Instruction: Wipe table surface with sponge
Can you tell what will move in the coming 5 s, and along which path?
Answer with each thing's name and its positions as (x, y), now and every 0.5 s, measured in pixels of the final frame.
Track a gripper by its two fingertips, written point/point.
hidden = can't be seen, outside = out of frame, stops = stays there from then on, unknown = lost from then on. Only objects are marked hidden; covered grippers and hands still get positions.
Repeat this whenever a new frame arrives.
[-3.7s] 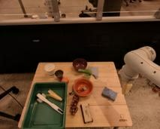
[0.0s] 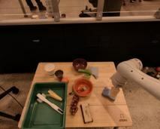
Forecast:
robot's right gripper: (111, 96)/(110, 80) (110, 97)/(109, 81) (109, 97)/(108, 81) (109, 97)/(109, 82) (109, 96)/(109, 84) (109, 94)/(109, 87) (109, 91)/(109, 90) (108, 94)/(108, 87) (108, 97)/(108, 82) (108, 97)/(109, 83) (108, 99)/(109, 84)

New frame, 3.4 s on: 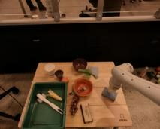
robot's right gripper: (109, 94)/(108, 88) (108, 97)/(108, 82) (108, 97)/(108, 83) (108, 98)/(109, 84) (107, 100)/(109, 86) (108, 98)/(109, 91) (109, 94)/(109, 94) (109, 95)/(109, 94) (108, 95)/(108, 95) (109, 96)/(109, 95) (110, 96)/(110, 95)

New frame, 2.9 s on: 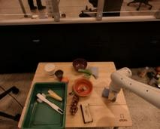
blue sponge: (110, 95) (110, 95) (110, 95) (110, 96) (110, 96) (110, 97) (111, 97) (111, 98) (111, 98) stops
robot's right gripper: (109, 95)/(109, 94) (109, 94)/(109, 93) (108, 95)/(108, 95) (109, 96)/(109, 95) (109, 96)/(109, 96) (110, 97)/(110, 96) (111, 97)/(111, 96) (111, 97)/(111, 96) (111, 98)/(111, 97) (111, 98)/(111, 97) (109, 98)/(109, 97)

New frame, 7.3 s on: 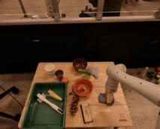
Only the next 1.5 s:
blue sponge: (107, 99) (106, 100) (105, 102) (105, 103)
robot's right gripper: (106, 98)/(106, 98) (103, 101)/(103, 100) (104, 103)/(103, 102) (106, 103)/(106, 102)

